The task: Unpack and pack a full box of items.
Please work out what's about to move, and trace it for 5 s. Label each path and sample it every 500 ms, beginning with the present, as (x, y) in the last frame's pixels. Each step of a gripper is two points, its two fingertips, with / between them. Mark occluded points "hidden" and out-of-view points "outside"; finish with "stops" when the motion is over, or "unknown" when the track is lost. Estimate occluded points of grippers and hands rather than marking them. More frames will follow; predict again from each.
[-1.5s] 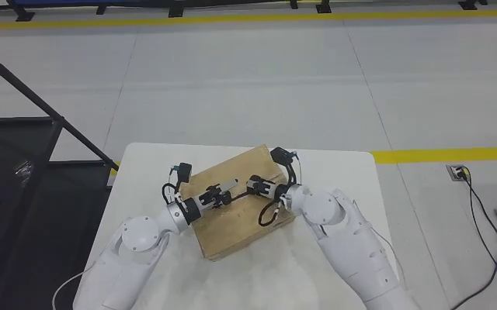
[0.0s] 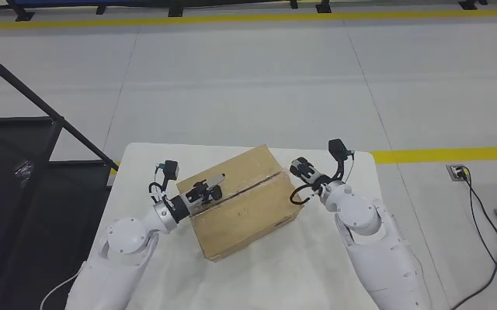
brown cardboard box: (238, 202) (238, 202) (238, 202) (238, 202) (228, 209) (227, 211) (226, 212) (225, 214) (228, 213) (236, 209) (245, 205)
robot's left gripper: (217, 188)/(223, 174) (179, 177)/(171, 162) (172, 180)/(161, 165) (164, 180)/(150, 165) (164, 182)/(150, 168) (154, 206)/(143, 190) (157, 211)/(147, 193) (156, 209)/(147, 190) (162, 206)/(153, 188) (173, 193)/(165, 174) (181, 181)/(175, 160)
robot's right gripper: (292, 161)/(292, 161) (263, 170)/(263, 170) (253, 171)/(253, 171) (224, 186)/(224, 187) (201, 193)/(201, 193) (190, 207)/(190, 207) (175, 216)/(176, 216) (165, 229)/(165, 229) (168, 225)/(169, 225) (185, 198)/(185, 198) (240, 192)/(240, 192)

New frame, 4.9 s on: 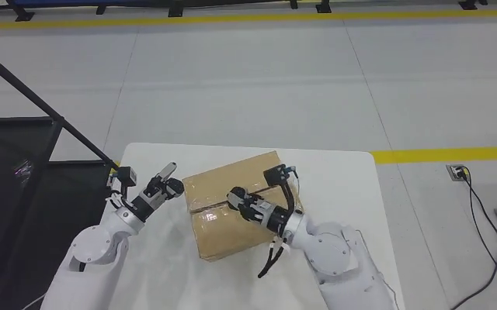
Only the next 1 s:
robot's right gripper: (227, 194)/(227, 194) (264, 175)/(264, 175) (277, 177)/(277, 177)

